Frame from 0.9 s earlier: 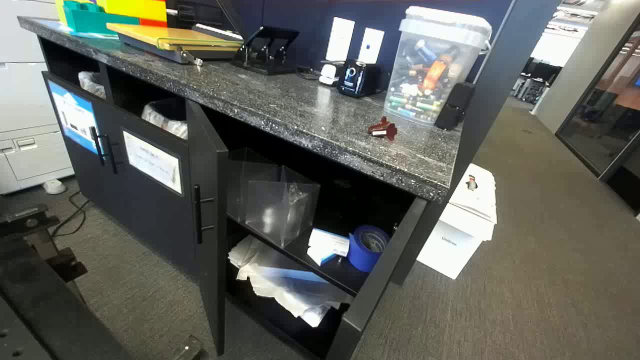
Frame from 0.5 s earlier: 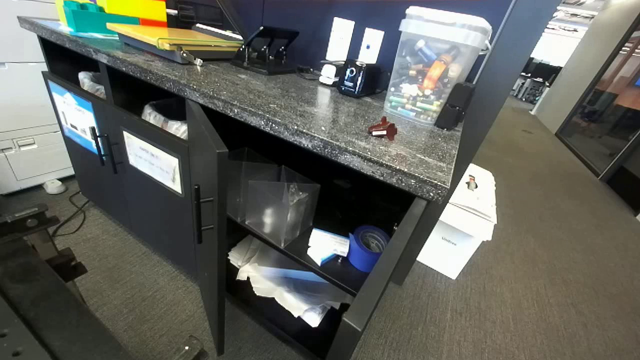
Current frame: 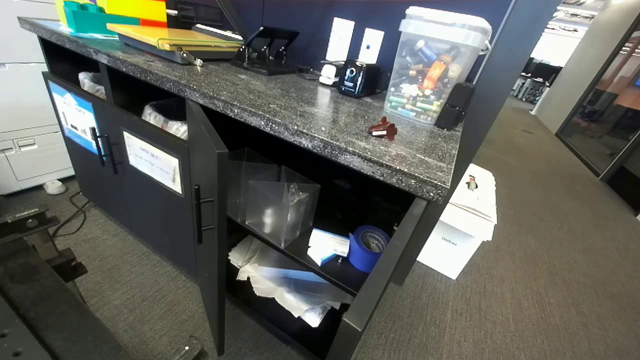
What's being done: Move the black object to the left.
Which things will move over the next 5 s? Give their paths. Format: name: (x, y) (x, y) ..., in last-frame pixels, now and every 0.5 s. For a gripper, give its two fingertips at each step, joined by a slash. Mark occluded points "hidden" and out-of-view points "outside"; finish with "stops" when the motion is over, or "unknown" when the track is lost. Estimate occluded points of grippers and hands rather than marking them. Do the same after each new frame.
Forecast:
dark red staple remover: (382, 129) (382, 129) (382, 129) (382, 129) (382, 129) (382, 129) (385, 130) (373, 109) (328, 93) (285, 88) (276, 90)
black robot gripper: outside outside (353, 24)/(330, 7) (377, 76)/(357, 53) (386, 110)/(370, 88) (390, 137)/(375, 118) (391, 142)/(381, 128) (378, 120)/(372, 110) (333, 102)/(329, 94) (289, 96)/(287, 88) (279, 96)/(277, 88)

